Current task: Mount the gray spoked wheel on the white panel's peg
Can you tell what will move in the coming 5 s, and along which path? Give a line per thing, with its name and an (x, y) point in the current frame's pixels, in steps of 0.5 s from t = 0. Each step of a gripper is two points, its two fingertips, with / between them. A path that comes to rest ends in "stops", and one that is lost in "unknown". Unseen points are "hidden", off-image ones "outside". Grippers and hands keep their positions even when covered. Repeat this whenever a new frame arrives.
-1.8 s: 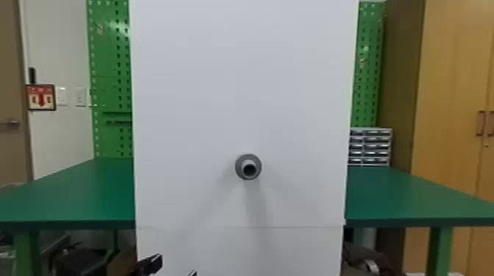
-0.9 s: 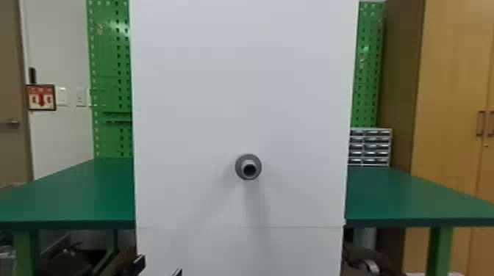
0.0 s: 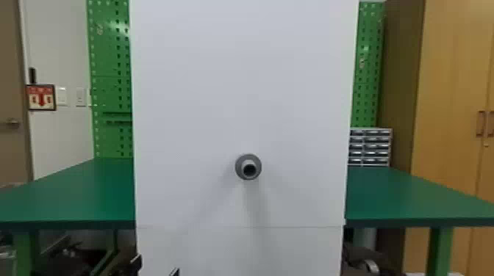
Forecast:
gray spoked wheel: hidden hidden (280, 275) (276, 268) (250, 248) (228, 219) (229, 195) (231, 180) (238, 173) (246, 169) (249, 168)
robot's left gripper: (146, 250)/(179, 262) (146, 251)/(179, 262) (145, 251)/(178, 262) (145, 254)/(178, 265) (145, 255)/(178, 266) (146, 257)/(179, 268) (150, 258)/(183, 270) (151, 259)/(184, 270) stops
robot's right gripper: outside outside outside (330, 267)/(335, 267) (305, 242)/(309, 242) (285, 210)/(290, 209) (289, 184)/(294, 183) (289, 172)/(294, 172) (298, 165)/(303, 165) (305, 162)/(311, 162) (308, 162)/(313, 161)

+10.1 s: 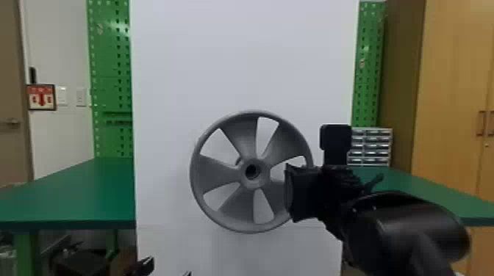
robot's right gripper: (304, 168)/(309, 168) (303, 165)/(307, 166) (302, 168)/(306, 168) (299, 171)/(304, 171) (304, 174)/(309, 175) (306, 176)/(310, 177) (305, 175)/(309, 176) (300, 174)/(314, 177) (288, 173)/(327, 182) (287, 173)/(328, 182) (274, 188)/(319, 195)

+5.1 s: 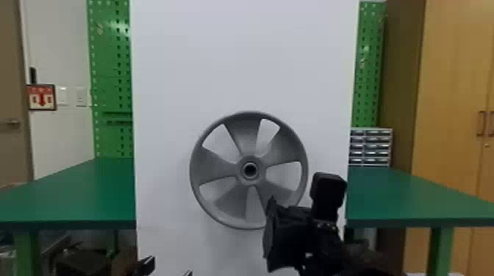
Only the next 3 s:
robot's right gripper: (273, 198)/(318, 205) (282, 249)/(328, 251) outside outside outside outside outside

